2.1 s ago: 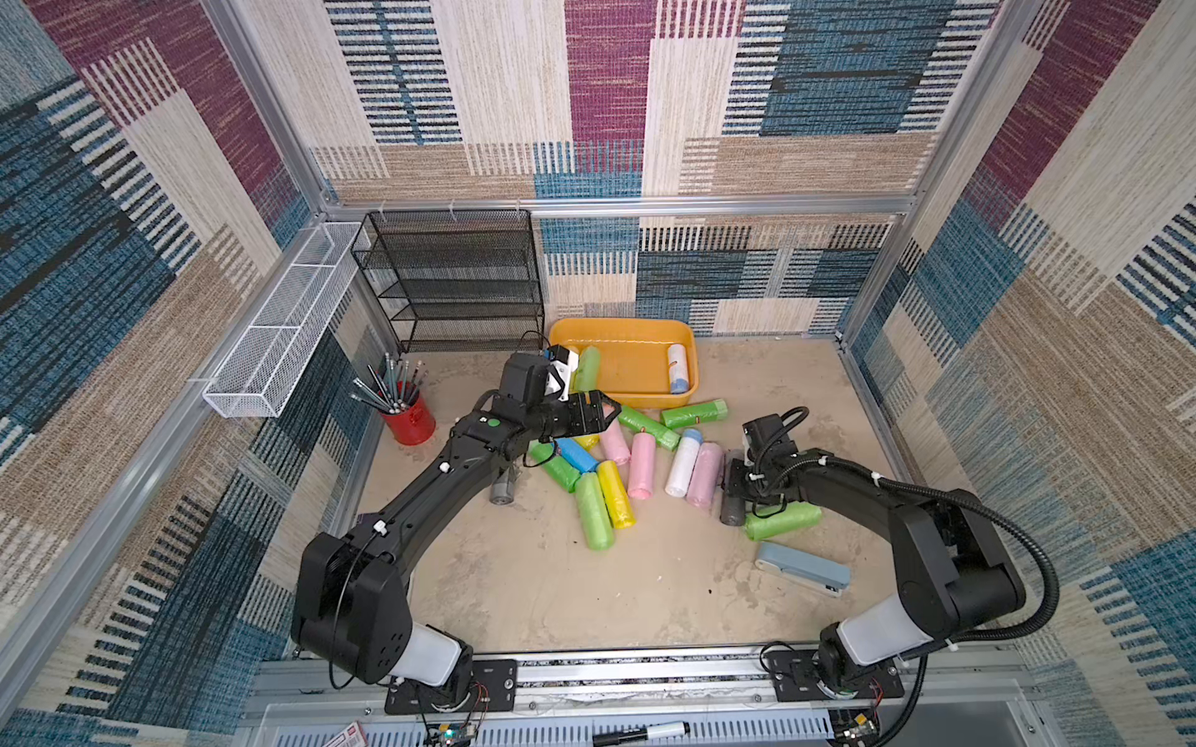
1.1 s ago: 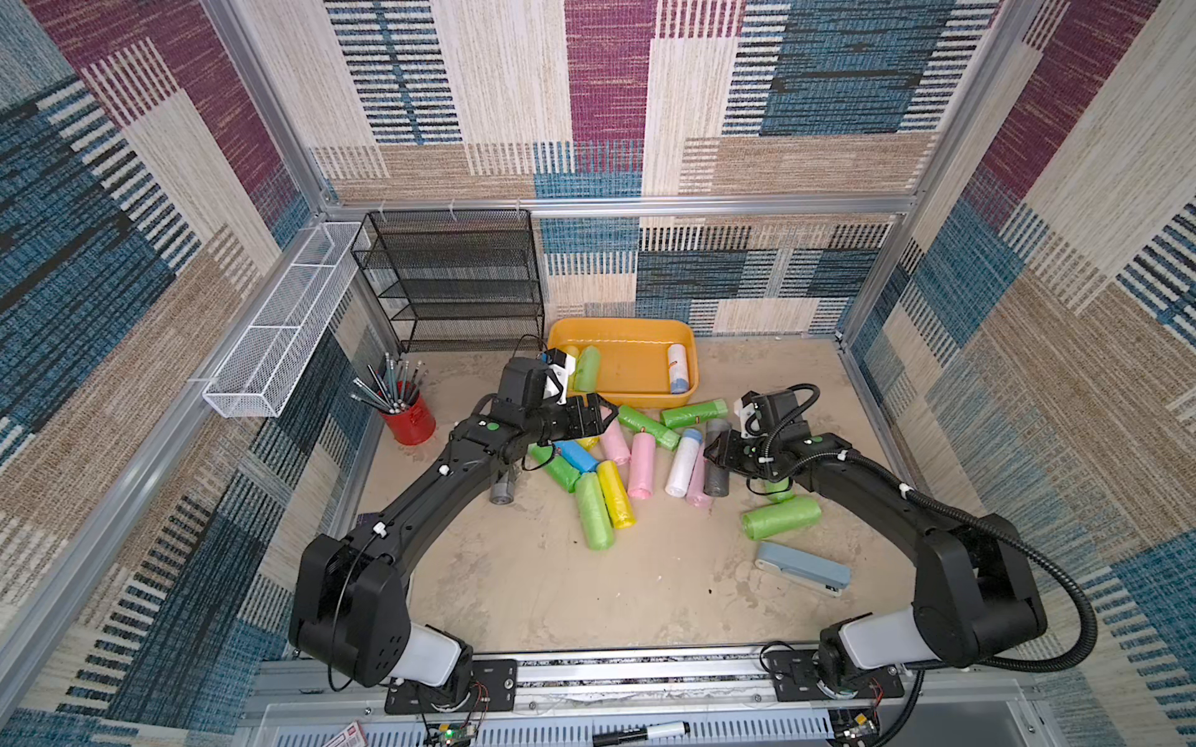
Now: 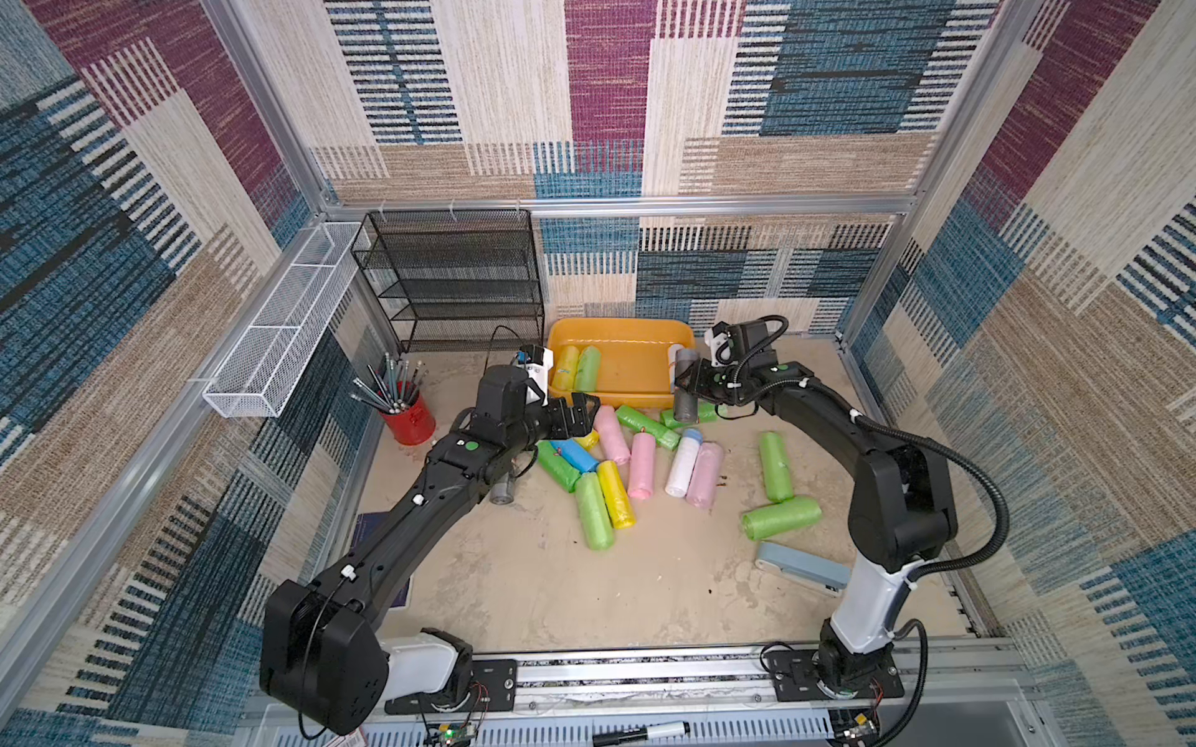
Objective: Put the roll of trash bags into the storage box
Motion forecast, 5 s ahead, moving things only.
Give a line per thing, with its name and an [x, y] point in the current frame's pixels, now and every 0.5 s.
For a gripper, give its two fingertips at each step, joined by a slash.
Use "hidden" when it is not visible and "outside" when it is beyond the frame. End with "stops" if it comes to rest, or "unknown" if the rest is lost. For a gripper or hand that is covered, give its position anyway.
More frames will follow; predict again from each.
dark gray trash bag roll: [686, 385] [671, 366] [663, 362] stops
robot's left gripper: [556, 403]/[599, 402] [556, 400]/[598, 401] [557, 401]/[599, 402] [554, 402]/[597, 403] [529, 400]/[575, 397] [523, 407]/[568, 401] [535, 406]/[576, 400] [583, 411]/[615, 409] [622, 406]/[657, 409] [638, 410]/[676, 414] [639, 412]/[678, 414]
robot's right gripper: [676, 381]/[688, 386] [662, 363]/[673, 367] [656, 355]/[666, 358] [652, 357]/[672, 364] [657, 347]/[682, 355] [670, 356]/[697, 363] [702, 389]/[732, 394] [734, 438]/[765, 442] [748, 458]/[778, 464] [746, 452]/[772, 459] [758, 451]/[784, 458]

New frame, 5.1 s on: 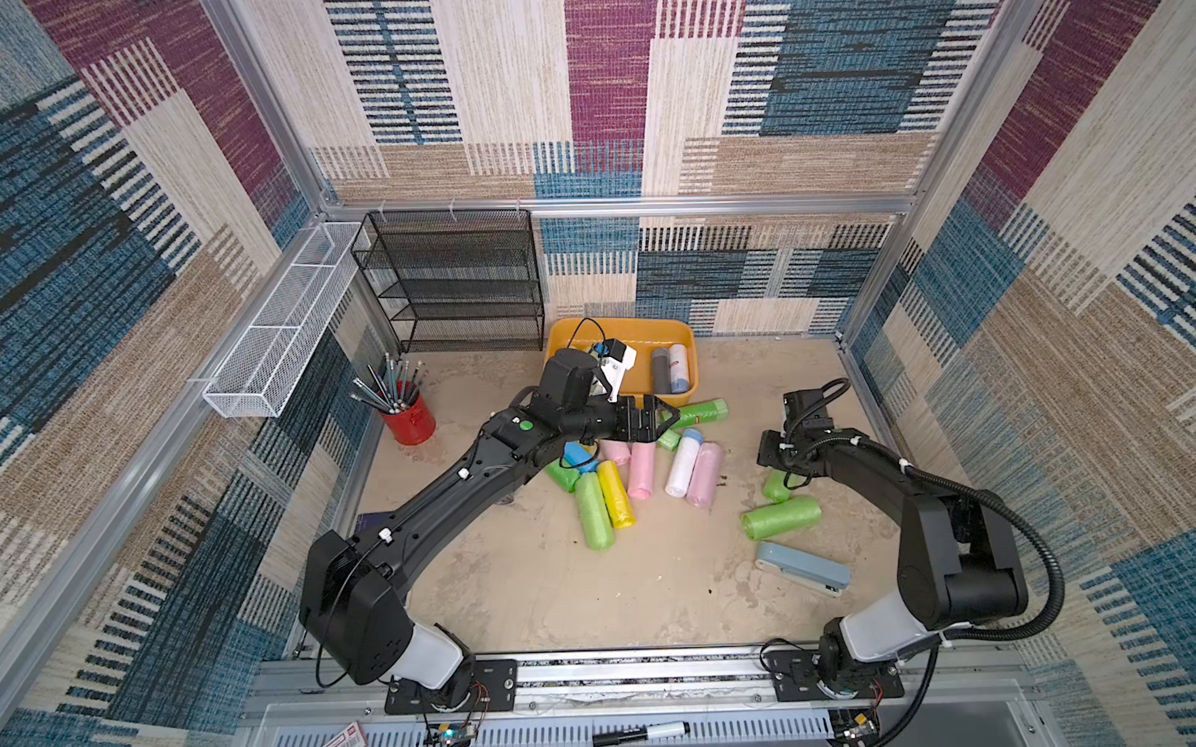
green trash bag roll: [781, 472] [798, 486] [798, 486] [798, 486] [797, 484] [795, 481] [792, 476] [790, 471] [786, 465] [772, 450] [747, 420]
robot's left gripper: [640, 413]/[679, 415] [640, 418]/[679, 420] [635, 420]/[675, 424] [625, 418]/[667, 424] [618, 417]/[661, 424] [612, 419]/[655, 425] [609, 419]/[652, 425] [597, 418]/[640, 420] [586, 406]/[631, 400] [563, 407]/[605, 396] [540, 404]/[581, 392]
robot's right gripper: [761, 452]/[787, 459] [769, 459]/[798, 466] [755, 456]/[801, 472] [754, 464]/[796, 489] [769, 463]/[806, 496] [785, 465]/[816, 503] [783, 460]/[807, 487] [784, 463]/[799, 477] [782, 453]/[793, 463] [767, 435]/[778, 444] [741, 404]/[752, 411]

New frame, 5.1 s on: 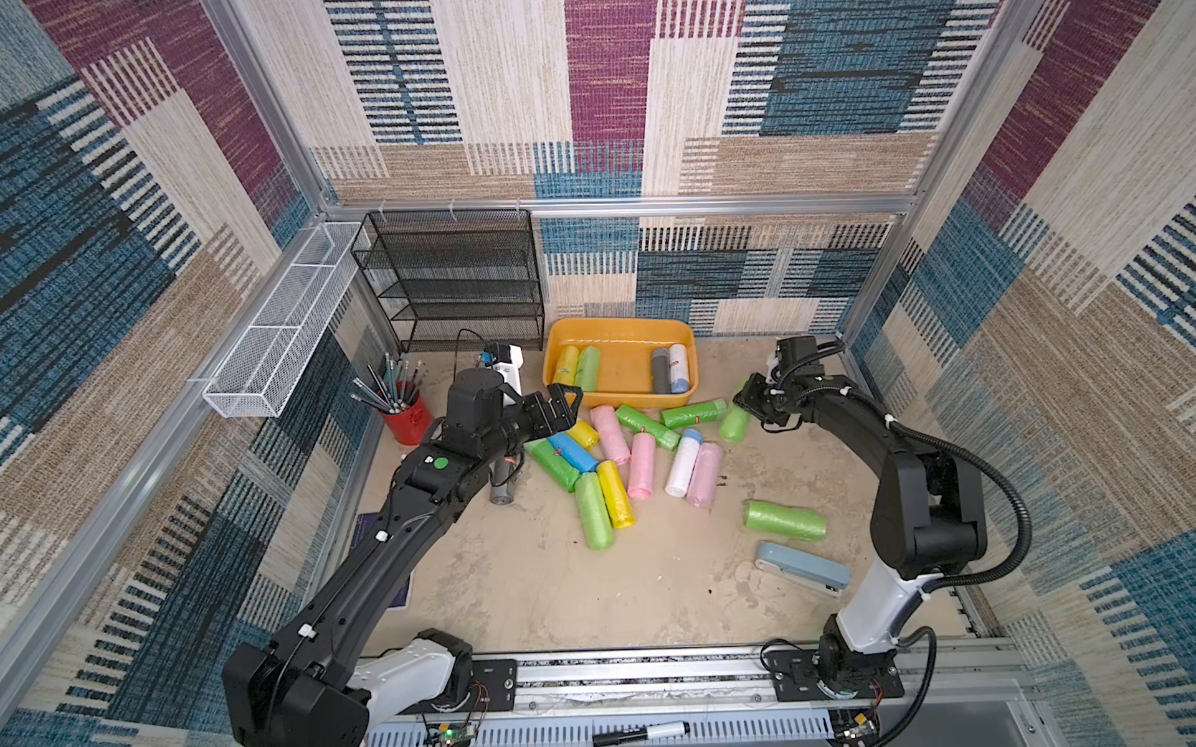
green trash bag roll: [742, 415] [710, 383] [678, 351] [658, 349] [651, 359] [643, 361] stops
robot's left gripper: [539, 404]/[580, 392] [531, 404]/[573, 389] [530, 407]/[572, 393] [532, 412]/[572, 396] [537, 410]/[576, 394] [532, 415]/[571, 399] [520, 414]/[560, 397] [509, 423]/[551, 405] [503, 443]/[546, 427] [492, 463]/[537, 448] [490, 481]/[527, 472]
robot's right gripper: [735, 399]/[746, 406] [704, 374]/[715, 380] [671, 336]/[682, 341] [654, 339]/[663, 343] [647, 348]/[660, 352] [648, 343]/[672, 350] [654, 335]/[690, 344] [676, 348]/[714, 355] [717, 410]/[755, 414] [727, 428]/[764, 428] [724, 443]/[760, 442]

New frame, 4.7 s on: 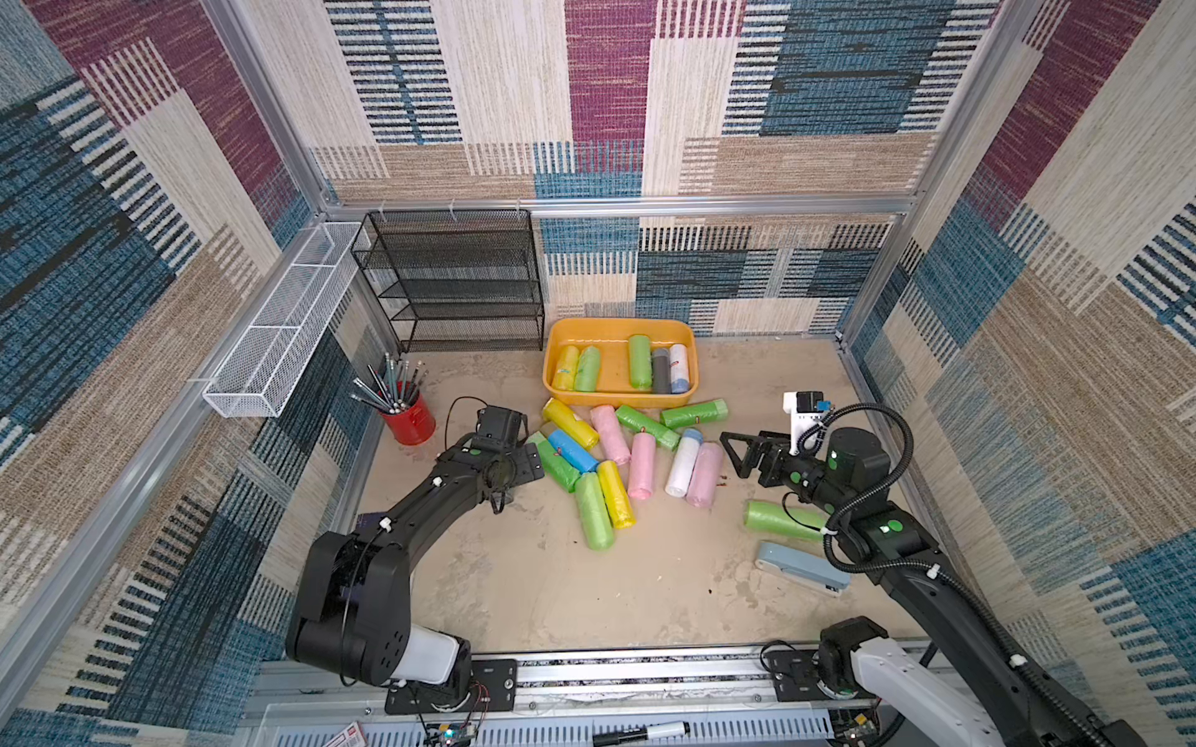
dark gray trash bag roll: [505, 476] [505, 476] [506, 476] [511, 472] [525, 454] [542, 433] [572, 407] [601, 381] [619, 364] [617, 356] [612, 356]
robot's left gripper: [490, 477]/[532, 464] [491, 480]/[524, 474] [494, 486]/[516, 483] [497, 484]/[512, 482] [506, 473]/[522, 470] [533, 449]/[549, 448] [559, 424]/[575, 423] [590, 399]/[605, 399] [610, 375]/[624, 375] [609, 366]/[622, 366] [603, 365]/[615, 363]
robot's right gripper: [722, 436]/[758, 435] [724, 447]/[760, 447] [720, 462]/[752, 462] [712, 462]/[741, 463] [706, 457]/[733, 462] [701, 445]/[726, 455] [691, 428]/[715, 440] [688, 420]/[711, 434] [692, 426]/[716, 439] [694, 437]/[718, 450] [694, 442]/[716, 457]

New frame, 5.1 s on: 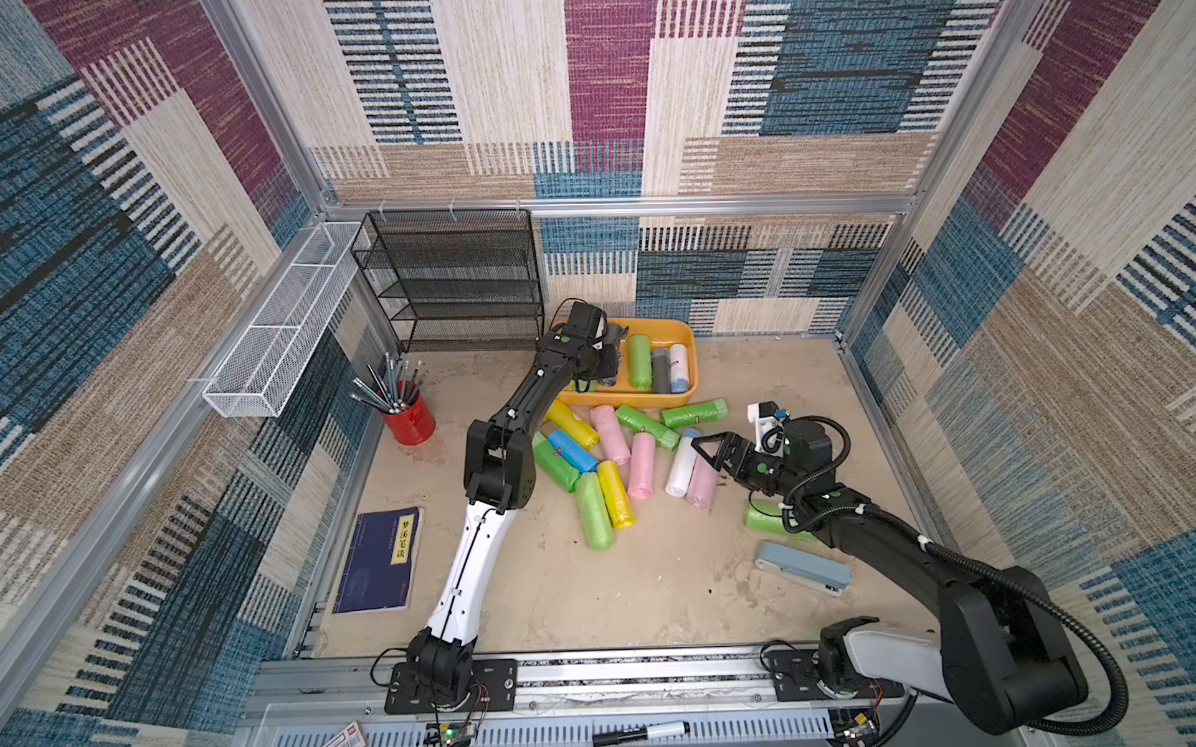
robot's left gripper: [604, 368]/[616, 366] [598, 372]/[610, 370] [594, 376]/[612, 372] [587, 357]/[625, 350] [594, 372]/[637, 368] [561, 403]/[606, 400] [558, 441]/[600, 433] [557, 444]/[598, 437] stops
robot's right gripper: [693, 442]/[716, 458] [693, 440]/[719, 454] [695, 444]/[725, 456] [694, 451]/[724, 464] [696, 456]/[728, 469] [697, 462]/[725, 472] [699, 470]/[722, 478] stops

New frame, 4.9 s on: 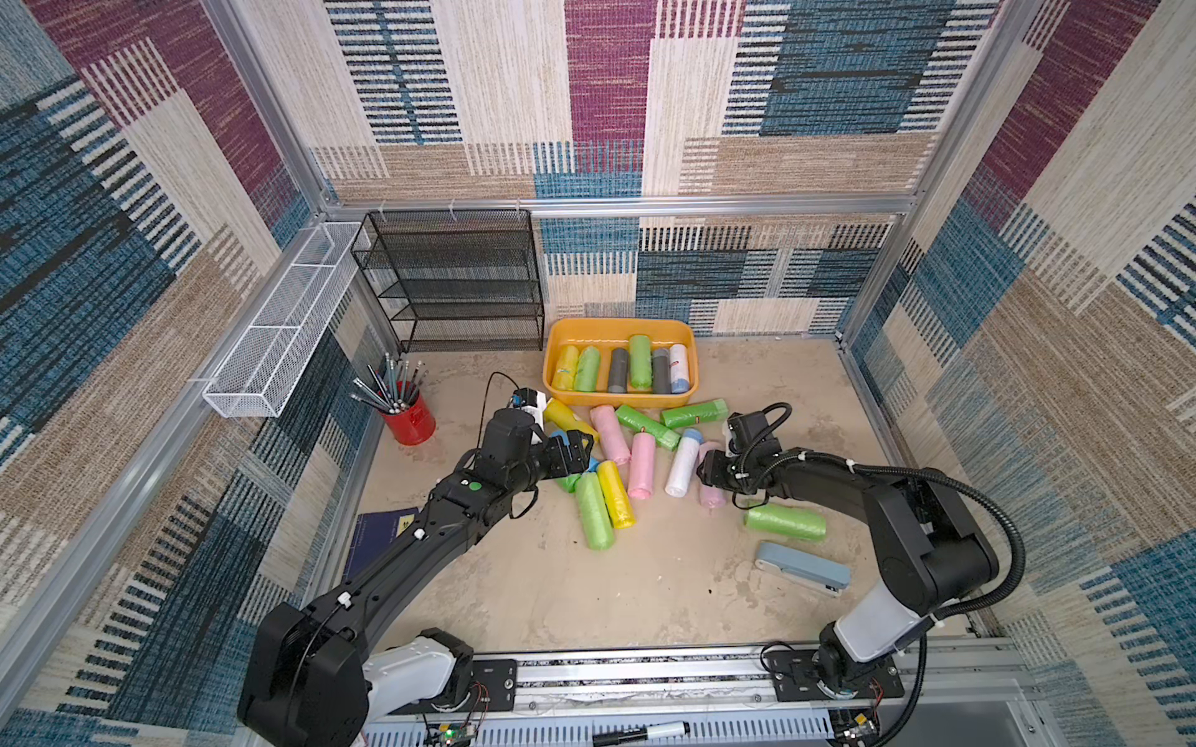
pink trash bag roll: [710, 474] [708, 474] [705, 463] [694, 432] [683, 400] [667, 371] [648, 349] [635, 348] [629, 358] [620, 366] [620, 366]
robot's right gripper: [698, 472]/[719, 477] [696, 472]/[713, 477] [692, 460]/[706, 465] [682, 433]/[694, 438] [672, 395]/[683, 400] [656, 360]/[667, 366] [639, 344]/[649, 350] [624, 342]/[634, 348] [623, 349]/[638, 358] [629, 353]/[645, 360] [646, 345]/[671, 353]

